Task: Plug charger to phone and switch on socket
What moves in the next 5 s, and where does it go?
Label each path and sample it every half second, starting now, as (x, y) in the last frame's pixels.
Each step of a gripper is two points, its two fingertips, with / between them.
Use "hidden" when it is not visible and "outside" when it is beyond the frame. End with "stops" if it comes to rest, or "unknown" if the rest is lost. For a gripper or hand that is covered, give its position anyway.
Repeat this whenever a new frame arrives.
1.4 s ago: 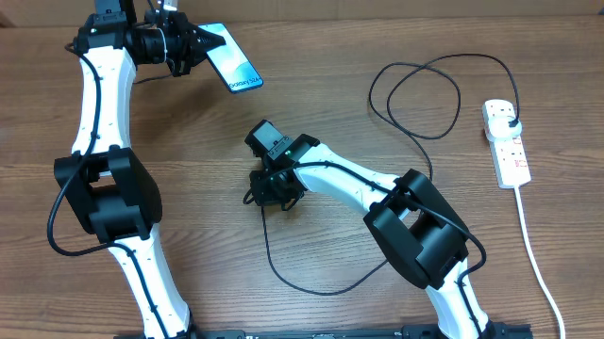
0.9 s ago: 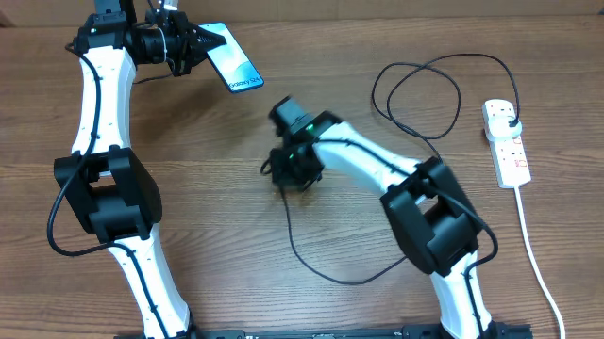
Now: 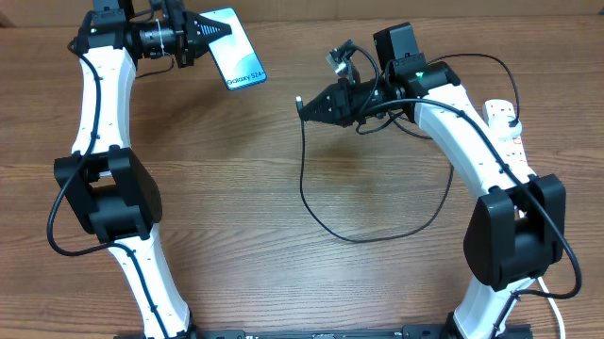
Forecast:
Galaxy smartphone: (233, 49) (240, 50) (247, 50) (254, 51) (261, 53) (261, 53) (262, 52) (262, 53) (251, 50) (248, 49) (254, 51)
black charger cable plug: (299, 104) (290, 105) (282, 105) (273, 106) (272, 104) stops
robot's left gripper: (229, 29)/(229, 29) (234, 27)/(234, 26) (252, 28)/(251, 28) (256, 29)/(255, 29) (262, 30)/(262, 30) (262, 30)/(262, 30) (264, 31)/(264, 30) (264, 31)/(264, 30) (249, 28)/(248, 27) (249, 28)/(249, 27) (255, 29)/(255, 28)
robot's right gripper: (301, 115)/(301, 115) (286, 123)/(286, 123) (278, 121)/(278, 121) (277, 118)/(277, 118) (277, 116)/(277, 116) stops

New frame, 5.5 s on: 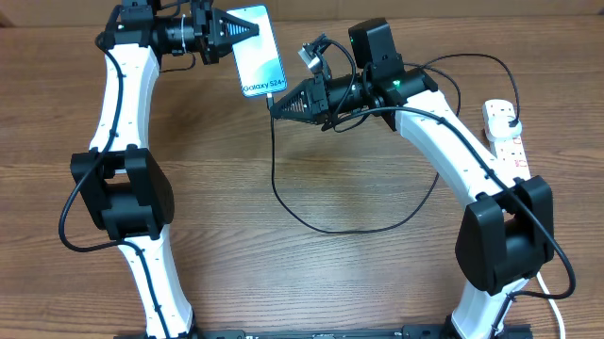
Galaxy smartphone: (257, 51) (257, 51) (257, 51) (258, 51) (258, 51) (258, 51) (258, 52) (252, 63) (223, 89) (197, 97) (198, 98)
black charger cable plug: (270, 100) (270, 100) (270, 100) (270, 100) (269, 101) (267, 102) (268, 105) (274, 117) stops
robot's left gripper: (258, 29)/(258, 29) (259, 29)/(259, 29) (259, 29)/(259, 29) (259, 29)/(259, 29) (259, 29)/(259, 29) (259, 29)/(259, 29) (259, 29)/(259, 29) (255, 47)/(255, 47) (206, 76)/(206, 76) (191, 85)/(191, 85) (191, 85)/(191, 85)
robot's right gripper: (274, 112)/(274, 112) (274, 113)/(274, 113) (274, 113)/(274, 113) (273, 114)/(273, 114) (273, 114)/(273, 114) (272, 113)/(272, 113) (273, 111)/(273, 111) (288, 118)/(288, 118) (286, 122)/(300, 123) (273, 120)/(287, 122) (268, 125)/(282, 126)

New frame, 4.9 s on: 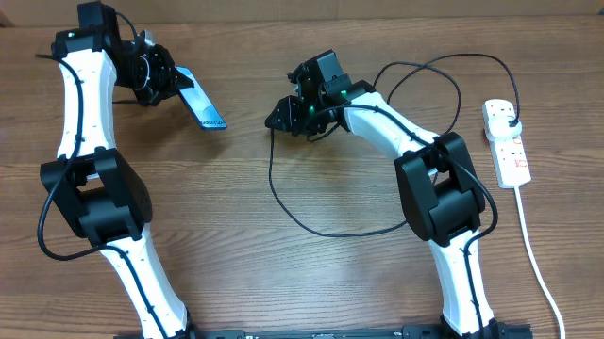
Galaxy smartphone: (198, 98) (198, 99) (198, 99) (201, 92) (207, 73) (213, 55) (225, 39) (238, 24) (238, 18) (236, 15) (234, 13)
black charger cable plug: (274, 117) (274, 118) (271, 119) (271, 119) (272, 115) (274, 111) (267, 95) (258, 76) (255, 70) (255, 67) (255, 65)
robot's left gripper: (191, 85)/(191, 85) (191, 86)/(192, 86) (191, 86)/(192, 86) (191, 86)/(192, 86) (208, 58)/(208, 58) (212, 33)/(212, 33) (242, 7)/(242, 7) (240, 1)/(240, 1) outside stops
robot's right gripper: (269, 124)/(283, 126) (267, 125)/(280, 128) (261, 130)/(266, 132) (276, 133)/(276, 133) (282, 118)/(282, 118) (281, 127)/(281, 127) (253, 134)/(253, 134) (259, 99)/(259, 99) (261, 93)/(261, 93) stops

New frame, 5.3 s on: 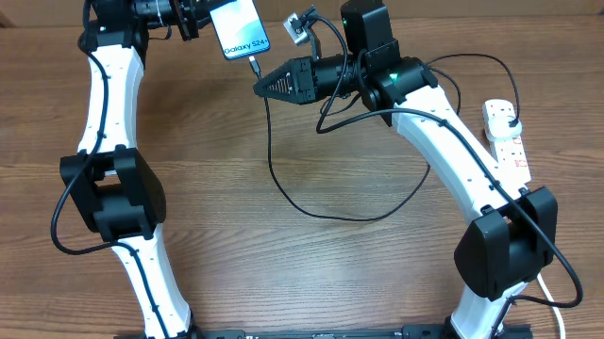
Galaxy smartphone: (234, 14) (238, 16) (240, 18) (247, 21) (251, 22) stops
black charger cable plug: (255, 65) (255, 66) (255, 66) (259, 68) (262, 69) (262, 71) stops
robot's left gripper: outside outside outside (250, 0)/outside stops
robot's right gripper: (259, 90)/(259, 90) (259, 90)/(259, 90) (258, 90)/(258, 90) (258, 91)/(258, 91) (258, 91)/(258, 91) (259, 92)/(261, 92) (268, 85)/(270, 85) (267, 85)/(272, 85) (267, 87)/(270, 87) stops

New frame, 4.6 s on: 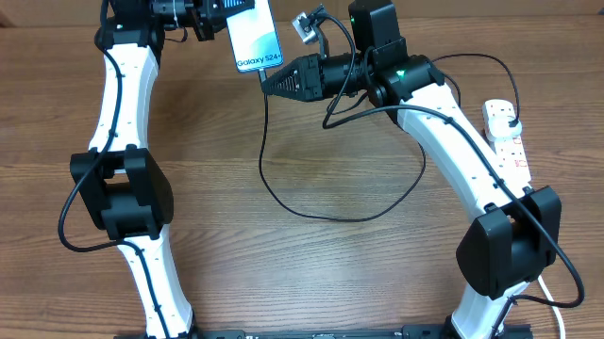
Galaxy smartphone: (251, 27) (251, 27) (252, 28) (253, 30) (252, 39) (253, 66) (249, 105) (244, 121) (248, 134) stops
black charger cable plug: (262, 74) (262, 74) (263, 75) (264, 78) (263, 87) (266, 112) (260, 148) (251, 163) (254, 174) stops
robot's left gripper: (252, 2)/(252, 2) (253, 2)/(253, 2) (254, 6)/(254, 6) (254, 6)/(254, 6) (250, 7)/(249, 7) (253, 37)/(253, 36) (248, 90)/(249, 90) (247, 107)/(247, 107) (250, 119)/(251, 119) (246, 123)/(251, 119) (240, 128)/(250, 121)
robot's right gripper: (266, 88)/(267, 88) (266, 86)/(266, 86) (269, 85)/(269, 85) (269, 86)/(269, 86) (275, 86)/(282, 88) (286, 106)/(298, 108) (292, 109)/(307, 112) (293, 110)/(310, 112) stops

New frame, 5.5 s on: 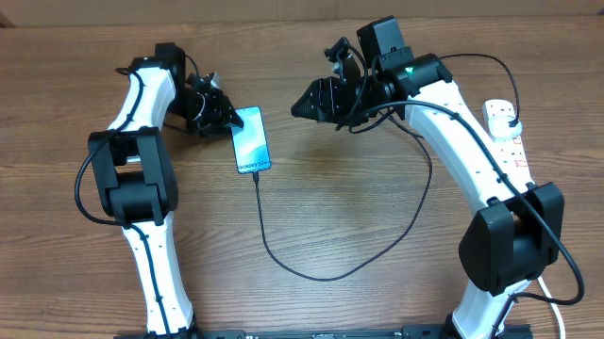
robot's left gripper: (230, 131)/(241, 125) (192, 106)/(204, 101) (167, 39)/(187, 33) (156, 35)/(202, 21) stops
robot's right gripper: (296, 113)/(316, 116) (306, 121)/(328, 124) (332, 120)/(355, 122) (435, 95)/(454, 105) (559, 111)/(559, 112) (583, 123)/(583, 123) (563, 135)/(563, 135) (546, 138)/(546, 138) (530, 135)/(530, 135) (518, 138)/(518, 138) (517, 139)/(517, 139)

